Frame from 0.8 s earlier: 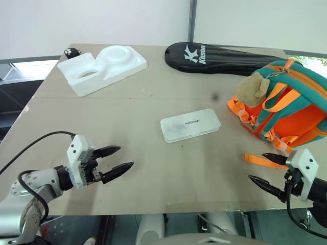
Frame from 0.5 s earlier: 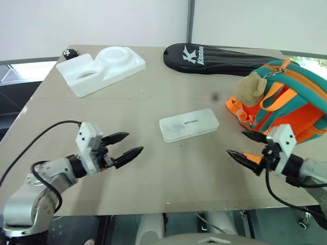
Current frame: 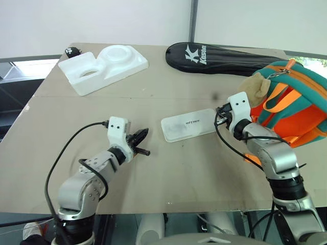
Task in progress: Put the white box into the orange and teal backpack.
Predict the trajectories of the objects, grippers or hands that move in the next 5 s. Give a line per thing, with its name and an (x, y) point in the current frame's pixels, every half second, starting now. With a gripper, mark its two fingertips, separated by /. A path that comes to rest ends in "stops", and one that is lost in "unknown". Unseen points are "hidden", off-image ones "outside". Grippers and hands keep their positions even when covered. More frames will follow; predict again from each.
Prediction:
white flat box: (190, 126) (180, 134) (177, 138) (173, 138) (166, 134) (161, 119) (170, 102) (172, 94) (160, 92) (145, 88) (130, 85)
orange and teal backpack: (286, 104) (286, 104) (286, 104) (286, 104) (286, 104) (286, 104) (286, 104) (287, 101) (272, 99) (246, 100) (220, 101)
tan plush zipper charm: (252, 90) (252, 90) (252, 90) (252, 90) (252, 90) (252, 90) (252, 90) (257, 81) (247, 84) (226, 99) (204, 114)
left gripper: (149, 129)/(147, 128) (146, 133)/(145, 132) (135, 139)/(131, 139) (144, 142)/(136, 143) (157, 138)/(150, 142) (155, 125)/(150, 130) (165, 110)/(159, 115) (167, 103)/(162, 108) (155, 104)/(150, 106) (140, 105)/(134, 104) (125, 106)/(119, 102)
right gripper: (216, 111)/(217, 109) (208, 127)/(210, 125) (211, 136)/(212, 134) (205, 137)/(207, 136) (197, 136)/(199, 134) (211, 138)/(220, 129) (249, 128)/(269, 120) (273, 104)/(290, 96) (262, 97)/(272, 87) (240, 104)/(247, 94) (217, 112)/(222, 100)

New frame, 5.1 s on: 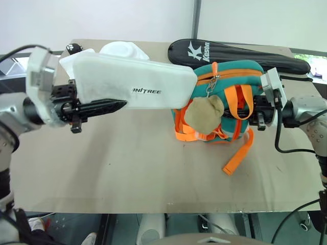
white flat box: (133, 82) (143, 72) (147, 68) (149, 66) (169, 92) hidden hidden hidden hidden hidden hidden
orange and teal backpack: (221, 101) (224, 102) (225, 101) (227, 101) (229, 105) (220, 102) (217, 99) (219, 99) (214, 92) (214, 88) (217, 94)
tan plush zipper charm: (204, 114) (205, 115) (205, 113) (206, 109) (201, 116) (201, 111) (202, 103) (199, 99) (168, 105) (156, 114) (153, 112)
left gripper: (128, 102)/(121, 97) (133, 89)/(128, 82) (137, 86)/(132, 78) (140, 84)/(134, 78) (157, 106)/(152, 97) (170, 99)/(163, 87) (190, 102)/(182, 93) (203, 103)/(195, 103) (173, 103)/(168, 106) (161, 113)/(157, 115) (162, 113)/(150, 107)
right gripper: (218, 113)/(223, 101) (220, 118)/(226, 105) (221, 117)/(227, 104) (222, 114)/(228, 101) (219, 119)/(225, 107) (218, 112)/(224, 102) (218, 104)/(225, 95) (215, 99)/(225, 91) (221, 83)/(231, 77) (232, 75)/(240, 70) (232, 96)/(244, 84)

